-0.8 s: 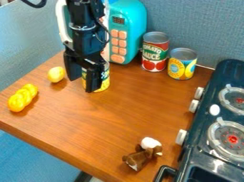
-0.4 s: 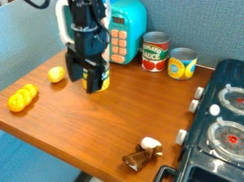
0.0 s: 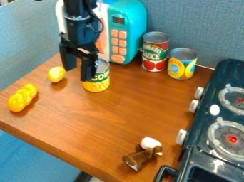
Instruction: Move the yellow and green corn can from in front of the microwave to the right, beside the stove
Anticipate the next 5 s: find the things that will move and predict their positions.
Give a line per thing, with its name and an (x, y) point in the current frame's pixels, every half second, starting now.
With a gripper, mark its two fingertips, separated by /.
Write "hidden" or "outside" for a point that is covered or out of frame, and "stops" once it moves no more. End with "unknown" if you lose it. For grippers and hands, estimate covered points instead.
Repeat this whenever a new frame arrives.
yellow and green corn can: (96, 75) (96, 75) (96, 75) (96, 75) (96, 75) (97, 76) (126, 91) (153, 106) (157, 109) stops
black robot gripper: (71, 69)/(87, 80) (66, 61)/(83, 70) (66, 58)/(83, 65) (72, 60)/(89, 67) (77, 62)/(95, 69) (80, 66)/(98, 73) (109, 81)/(129, 89) (142, 88)/(163, 99) (124, 78)/(145, 87) (87, 72)/(106, 82) (48, 69)/(64, 80)

